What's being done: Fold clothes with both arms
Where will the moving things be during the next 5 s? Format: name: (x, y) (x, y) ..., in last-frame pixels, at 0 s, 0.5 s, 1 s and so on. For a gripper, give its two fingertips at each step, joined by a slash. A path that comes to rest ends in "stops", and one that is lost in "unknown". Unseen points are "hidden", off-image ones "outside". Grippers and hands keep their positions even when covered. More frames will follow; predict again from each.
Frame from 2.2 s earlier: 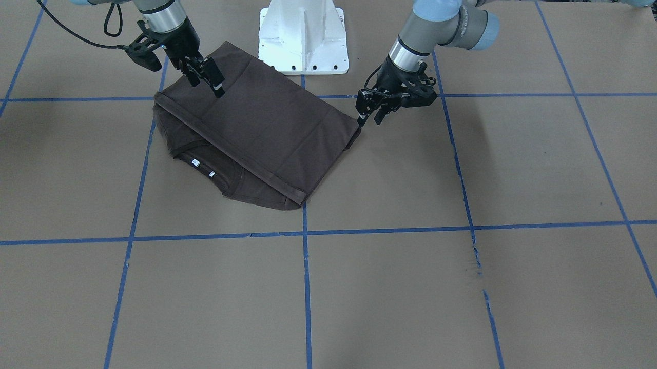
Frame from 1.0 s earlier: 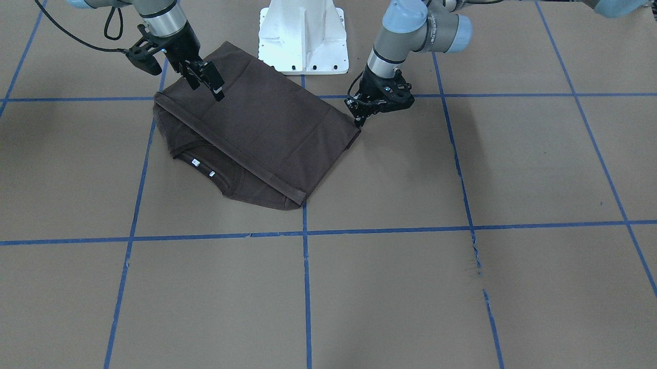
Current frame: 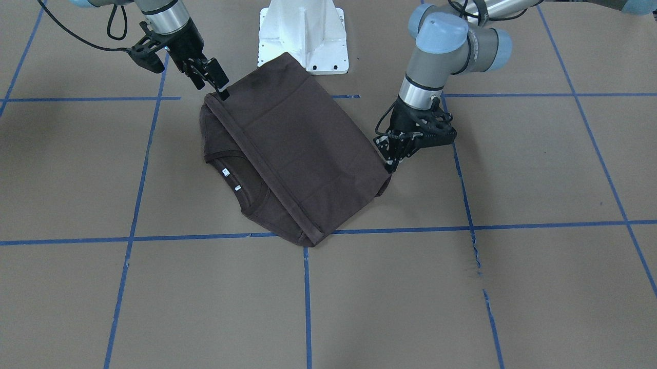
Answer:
dark brown T-shirt: (292, 150) (308, 181) (322, 210) stops
robot's left gripper: (389, 163)/(388, 163) (399, 256)/(399, 256) (396, 278)/(385, 281) (409, 236)/(389, 238) (412, 230)/(392, 232) (412, 229)/(393, 232) (410, 228)/(391, 230) (410, 228)/(391, 230) (409, 226)/(390, 228) (406, 222)/(387, 223) (407, 219)/(388, 220)
robot's right gripper: (226, 99)/(204, 89) (226, 101)/(204, 91) (245, 105)/(223, 96) (281, 126)/(253, 119) (290, 118)/(257, 120) (283, 121)/(251, 126) (262, 128)/(229, 134) (248, 126)/(214, 132) (273, 127)/(241, 123) (286, 137)/(266, 128) (280, 137)/(261, 127)

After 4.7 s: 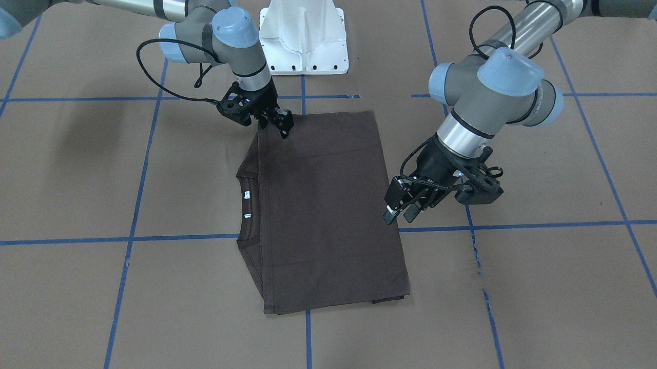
dark brown T-shirt: (322, 210) (322, 210) (322, 210) (322, 210) (321, 210) (321, 209) (319, 207) (312, 198) (306, 189) (301, 182) (300, 182)
robot's left gripper: (406, 221)/(387, 222) (408, 219)/(389, 220) (409, 218)/(390, 219) (410, 218)/(391, 220) (410, 218)/(391, 220) (412, 216)/(394, 218) (410, 206)/(392, 208) (384, 149)/(369, 150) (364, 104)/(350, 106) (359, 90)/(346, 92) (356, 87)/(343, 90)
robot's right gripper: (285, 137)/(266, 128) (279, 135)/(259, 125) (279, 132)/(260, 122) (276, 131)/(264, 125) (278, 131)/(267, 125) (274, 128)/(273, 127) (267, 123)/(266, 123) (256, 105)/(255, 105) (255, 99)/(254, 99) stops

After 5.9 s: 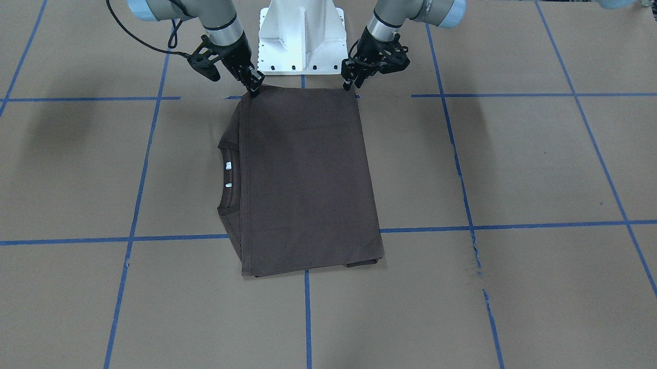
dark brown T-shirt: (300, 180) (299, 180) (298, 179) (295, 175) (292, 174) (293, 193) (293, 206) stops
robot's left gripper: (354, 90)/(344, 92) (348, 92)/(347, 92) (346, 89)/(345, 89) (339, 76)/(338, 76) (341, 102)/(340, 102) (348, 136)/(347, 136) (354, 180)/(354, 180) (382, 238)/(373, 241) (397, 234)/(380, 237) (498, 225)/(479, 222) (651, 207)/(627, 200)
robot's right gripper: (256, 96)/(255, 95) (256, 96)/(255, 95) (255, 90)/(254, 89) (251, 81)/(250, 80) (242, 110)/(241, 109) (244, 144)/(243, 143) (246, 187)/(245, 186) (249, 264)/(235, 251) (214, 281)/(186, 256) (78, 280)/(43, 265) outside

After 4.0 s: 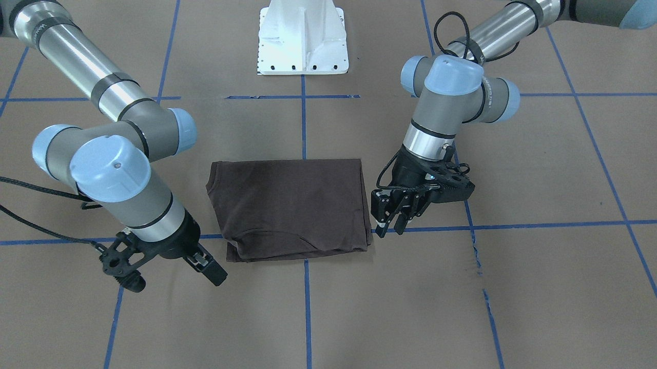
robot's left gripper: (395, 235)/(378, 238) (488, 225)/(469, 222) (642, 210)/(619, 203) outside outside outside outside stops
robot's right gripper: (219, 281)/(192, 256) (89, 280)/(55, 265) outside outside outside outside outside outside outside stops

